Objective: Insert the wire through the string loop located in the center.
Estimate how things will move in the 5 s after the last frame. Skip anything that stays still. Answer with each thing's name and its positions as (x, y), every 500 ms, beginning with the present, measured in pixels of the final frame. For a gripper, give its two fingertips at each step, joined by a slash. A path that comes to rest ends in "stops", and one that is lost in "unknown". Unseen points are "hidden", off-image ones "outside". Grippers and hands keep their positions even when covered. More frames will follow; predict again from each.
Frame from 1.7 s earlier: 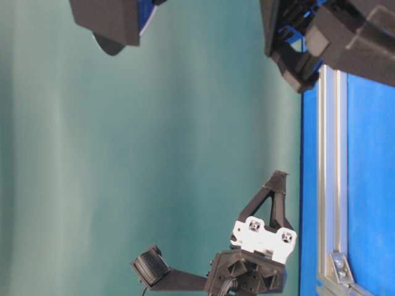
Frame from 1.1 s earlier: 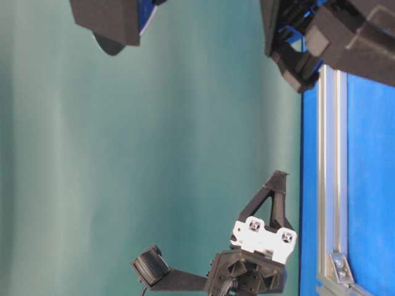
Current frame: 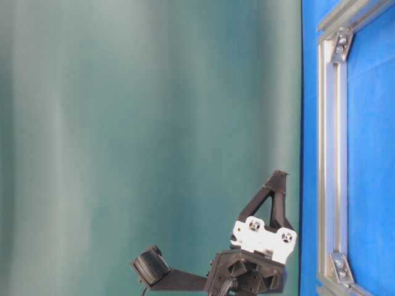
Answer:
left gripper: (286, 173)/(281, 172) (286, 173)/(282, 172) (286, 173)/(282, 171) (286, 173)/(282, 171) (286, 173)/(282, 171) (286, 173)/(282, 171) (286, 173)/(282, 171) (286, 173)/(282, 171) (286, 173)/(282, 171) (287, 172)/(282, 171) (307, 180)/(300, 177)

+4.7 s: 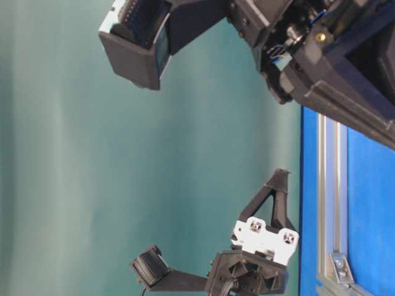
left gripper: (288, 172)/(283, 170) (320, 185)/(313, 182) (352, 198)/(342, 193) (375, 210)/(365, 202) (384, 224)/(375, 206) (393, 237)/(385, 211) (394, 238)/(393, 210) outside outside outside outside

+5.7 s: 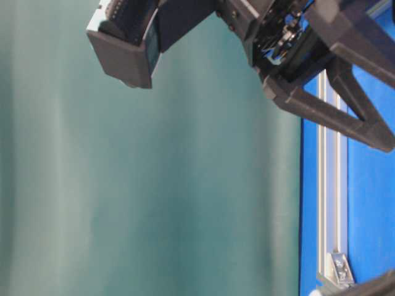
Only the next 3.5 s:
right gripper: (393, 147)/(394, 112) (391, 146)/(394, 111) (390, 146)/(394, 110) (387, 145)/(394, 108) (346, 141)/(377, 105) (301, 137)/(345, 102) (279, 136)/(314, 102) (279, 136)/(314, 102)

